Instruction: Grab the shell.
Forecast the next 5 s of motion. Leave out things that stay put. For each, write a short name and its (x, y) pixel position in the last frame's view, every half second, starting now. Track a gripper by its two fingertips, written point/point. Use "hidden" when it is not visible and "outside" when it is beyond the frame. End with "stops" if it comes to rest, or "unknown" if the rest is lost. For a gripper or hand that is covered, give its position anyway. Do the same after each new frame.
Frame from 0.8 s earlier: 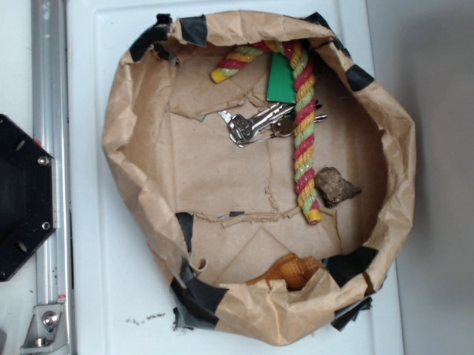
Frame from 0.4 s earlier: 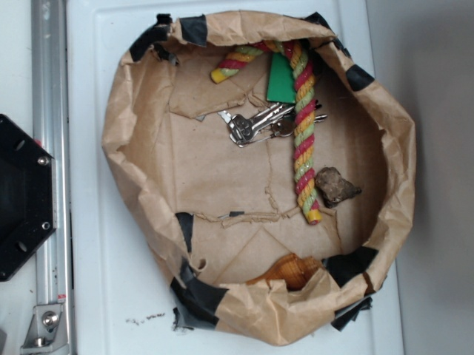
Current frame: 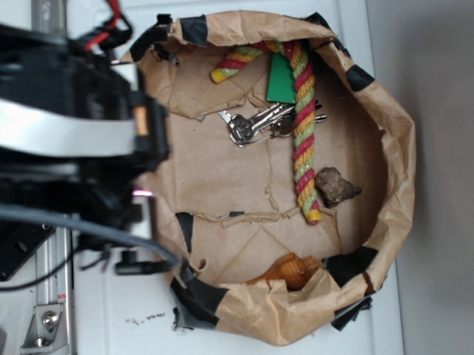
orange-brown spiral shell: (287, 274) (287, 274) (287, 274) (287, 274) (287, 274) (287, 274) (287, 274) hidden hidden hidden (209, 173)
black robot gripper: (130, 96)/(142, 218) (235, 120)/(222, 230) (293, 126)/(262, 226) (306, 107)/(276, 204) (307, 174)/(272, 264) (307, 199)/(279, 279) (305, 224)/(286, 289) (302, 248)/(293, 290) (280, 236)/(274, 274) (245, 190)/(243, 228) (221, 152)/(221, 191)

